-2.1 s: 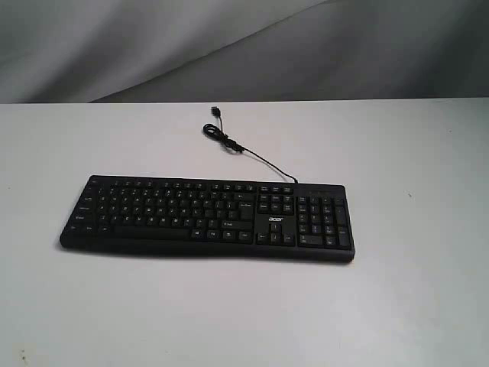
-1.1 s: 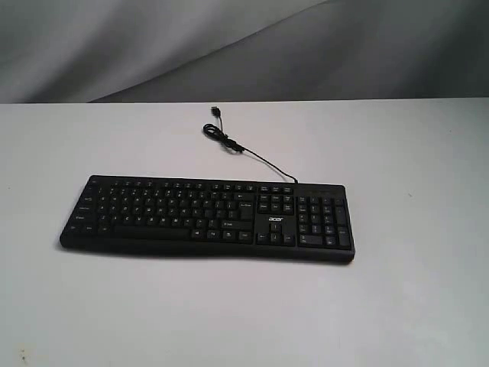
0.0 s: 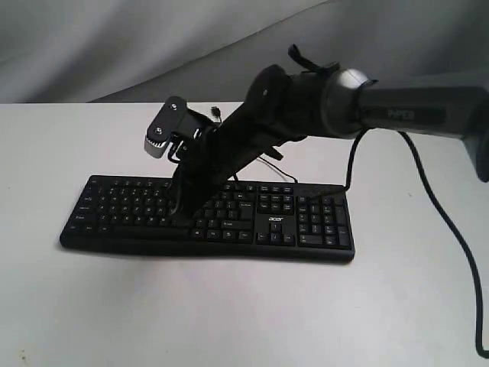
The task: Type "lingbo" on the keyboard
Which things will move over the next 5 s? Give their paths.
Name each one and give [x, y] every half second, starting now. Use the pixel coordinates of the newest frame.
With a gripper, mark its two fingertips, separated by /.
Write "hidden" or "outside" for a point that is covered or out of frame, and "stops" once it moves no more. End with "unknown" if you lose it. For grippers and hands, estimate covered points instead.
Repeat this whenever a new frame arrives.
robot's right gripper: [174, 196]/[174, 196] [190, 203]/[190, 203] [190, 208]/[190, 208] [192, 211]/[192, 211] [193, 210]/[193, 210] [176, 193]/[176, 193] [179, 201]/[179, 201] [181, 202]/[181, 202] [170, 205]/[170, 205] [158, 217]/[158, 217] [159, 219]/[159, 219]

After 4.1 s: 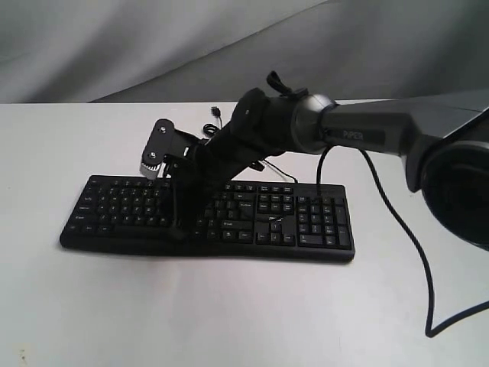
robot's right gripper: [165, 210]/[165, 210] [159, 219]/[159, 219] [160, 220]/[160, 220] [145, 196]/[145, 196] [141, 207]/[141, 207] [145, 206]/[145, 206] [141, 205]/[141, 205] [145, 212]/[145, 212] [147, 216]/[147, 216] [147, 205]/[147, 205] [189, 196]/[189, 196]

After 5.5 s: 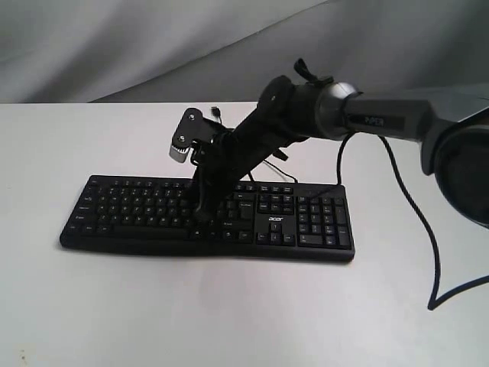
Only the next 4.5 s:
robot's right gripper: [189, 198]/[189, 198] [190, 198]/[190, 198] [190, 189]/[190, 189] outside outside outside outside outside outside outside

